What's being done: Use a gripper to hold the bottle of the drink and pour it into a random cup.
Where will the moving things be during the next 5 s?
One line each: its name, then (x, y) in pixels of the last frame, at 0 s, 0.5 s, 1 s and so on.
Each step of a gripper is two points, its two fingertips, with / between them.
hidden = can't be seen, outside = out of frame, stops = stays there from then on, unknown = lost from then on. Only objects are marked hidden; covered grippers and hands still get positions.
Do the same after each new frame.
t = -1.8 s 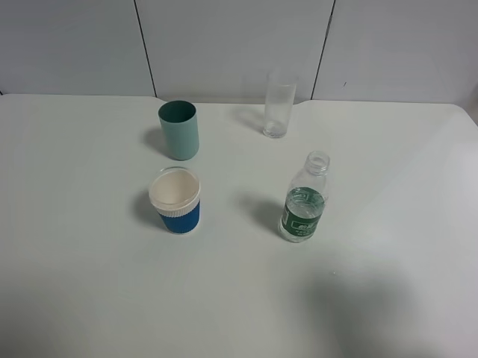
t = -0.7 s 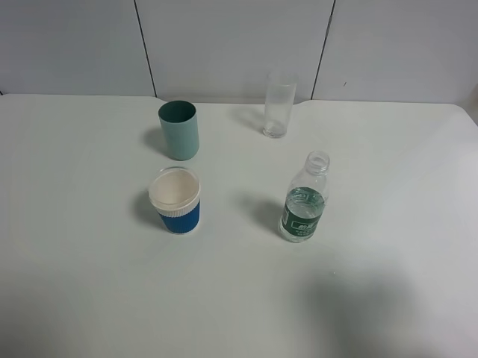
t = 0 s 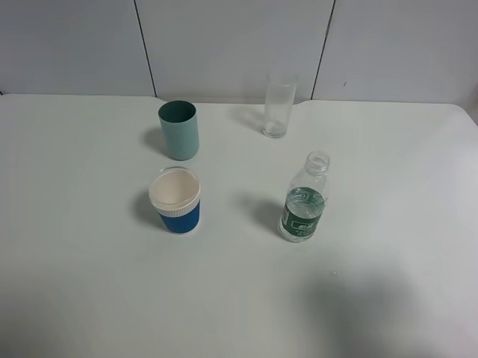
black robot gripper: outside outside outside (450, 205)/(477, 168) (406, 234)/(439, 196) (375, 248)/(414, 210) (366, 235)/(407, 194) (344, 229)/(385, 186) (337, 246)/(378, 205) (326, 240)/(365, 201) (311, 225)/(350, 186)

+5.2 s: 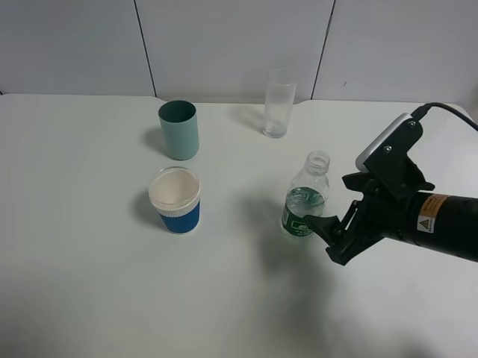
clear plastic bottle with green label: (305, 198) (304, 198) (304, 198) (305, 198) (302, 200) (311, 184) (309, 144) (302, 93) (297, 58) (273, 52) (249, 53)
black robot gripper: (304, 218)/(342, 178) (292, 228)/(330, 191) (281, 235)/(320, 199) (278, 228)/(317, 192) (282, 219)/(308, 197) (288, 200)/(314, 180) (287, 163)/(314, 144) (282, 115)/(306, 98) (276, 76)/(300, 61) (252, 69)/(278, 55) (229, 69)/(255, 54)

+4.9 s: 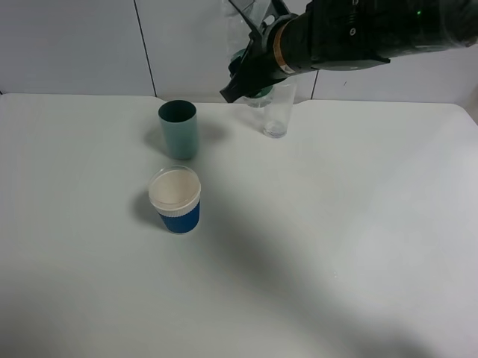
clear plastic bottle with green label: (250, 52) (241, 56) (230, 65) (214, 81) (208, 87) (206, 92) (205, 94) (203, 95) (200, 97) stops
black robot gripper: (229, 67)/(256, 54) (229, 76)/(248, 51) (223, 90)/(235, 52) (211, 109)/(215, 60) (213, 116)/(205, 61) (217, 115)/(197, 63) (220, 114)/(192, 69) (221, 111)/(188, 72) (220, 109)/(184, 75) (220, 108)/(180, 77) (220, 107)/(177, 80)

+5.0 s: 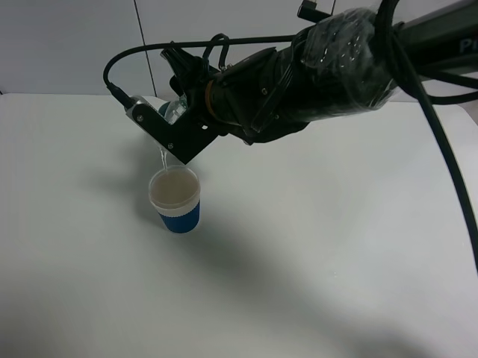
clear plastic bottle with green label: (197, 99) (197, 99) (197, 99) (197, 98) (197, 98) (197, 98) (196, 96) (195, 95) (193, 95) (193, 95) (185, 98)
black robot gripper: (220, 107)/(177, 80) (220, 107)/(177, 80) (220, 105)/(177, 80) (220, 104)/(177, 80) (220, 103)/(177, 80) (220, 102)/(177, 80) (219, 99)/(175, 79) (219, 98)/(174, 79) (218, 97)/(173, 79) (218, 97)/(172, 79) (211, 97)/(164, 83)

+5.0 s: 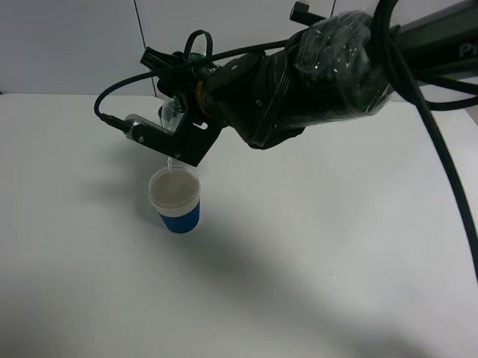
clear plastic bottle with green label: (185, 98) (186, 96) (188, 94) (188, 92) (185, 92) (188, 44) (209, 51) (221, 104) (258, 131) (276, 133) (285, 135)
black robot gripper: (211, 98)/(164, 84) (212, 94)/(164, 83) (213, 91)/(165, 82) (213, 90)/(166, 81) (202, 111)/(170, 66) (182, 75)/(201, 37) (187, 59)/(220, 44) (203, 128)/(233, 109) (238, 153)/(264, 134) (253, 149)/(280, 131) (261, 151)/(288, 133)

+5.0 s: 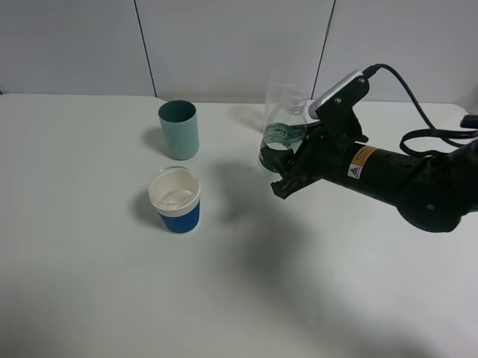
clear plastic bottle with green label: (285, 135) (281, 157) (281, 162) stops
black robot gripper: (261, 151)/(288, 133) (260, 174)/(285, 156) (260, 177)/(285, 159) (260, 175)/(285, 160) (258, 179)/(292, 158) (261, 167)/(297, 144) (273, 134)/(315, 108) (287, 101)/(338, 75) outside outside outside

